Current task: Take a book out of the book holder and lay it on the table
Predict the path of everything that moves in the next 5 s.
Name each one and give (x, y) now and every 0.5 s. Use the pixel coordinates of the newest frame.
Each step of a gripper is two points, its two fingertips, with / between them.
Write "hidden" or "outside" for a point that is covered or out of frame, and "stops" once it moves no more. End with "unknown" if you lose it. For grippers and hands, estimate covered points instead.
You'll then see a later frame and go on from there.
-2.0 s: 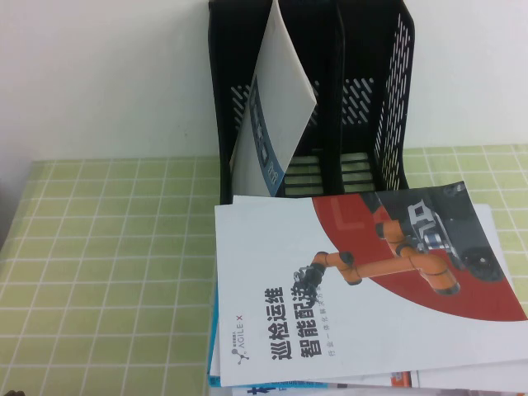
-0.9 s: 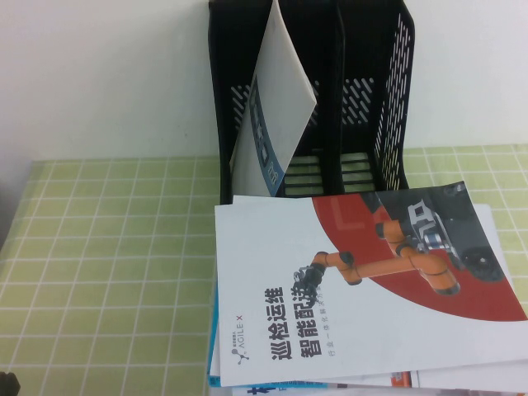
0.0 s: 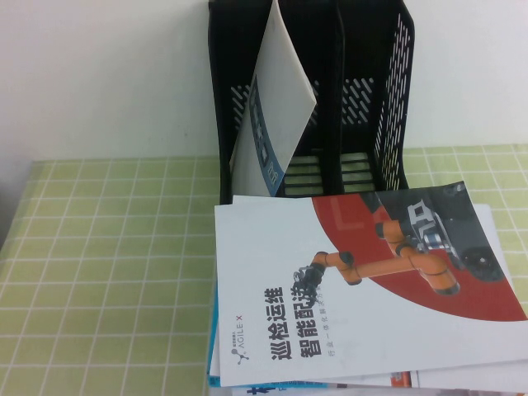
booklet with desert rover cover: (271, 116) (271, 116) (271, 116) (271, 116) (271, 116) (271, 116) (271, 116) (277, 108) (285, 96) (303, 113) (336, 172)
robot's left gripper: outside outside outside (88, 214)/(88, 214) (210, 121)/(210, 121) (214, 76)/(214, 76) (220, 68)/(220, 68) (221, 67)/(221, 67) (234, 89)/(234, 89) (216, 55)/(216, 55) (190, 123)/(190, 123)
robot's right gripper: outside outside outside (513, 167)/(513, 167) (362, 136)/(378, 131) (274, 166)/(301, 153) (273, 182)/(300, 172) (256, 134)/(269, 131) (291, 34)/(303, 31) (367, 18)/outside (487, 37)/(491, 14)

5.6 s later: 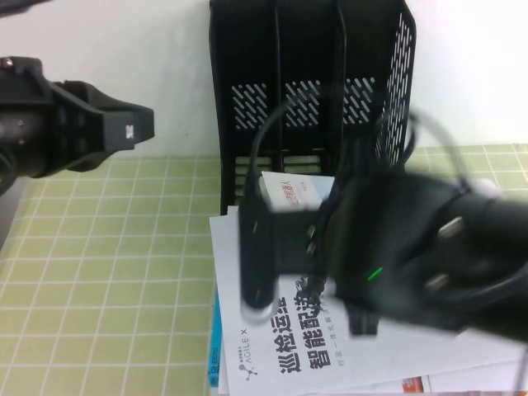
booklet with desert rover cover: (375, 243) (371, 269) (360, 280) stops
brochure with orange robot arm cover: (361, 290) (353, 302) stops
robot's left gripper: (146, 114)/(146, 114) (132, 114)/(132, 114) (131, 110)/(131, 110) (124, 113)/(124, 113) outside (39, 368)/(39, 368) (59, 392)/(59, 392) outside outside outside outside
robot's right gripper: (347, 247)/(346, 231) (311, 322)/(309, 306) (292, 320)/(292, 302) outside/(274, 355) (248, 244)/(248, 241) (398, 214)/(398, 213) (459, 222)/(460, 222) (454, 200)/(454, 200) (391, 234)/(391, 233) (309, 308)/(309, 308) (296, 353)/(296, 353)

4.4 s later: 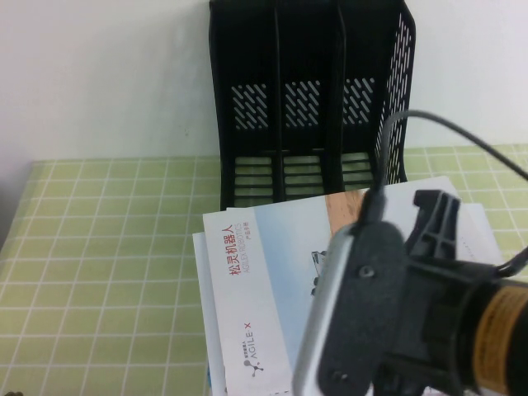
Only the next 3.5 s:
robot's right gripper: (323, 289)/(323, 289) (293, 356)/(293, 356) (300, 339)/(300, 339) (395, 176)/(395, 176) outside outside outside outside

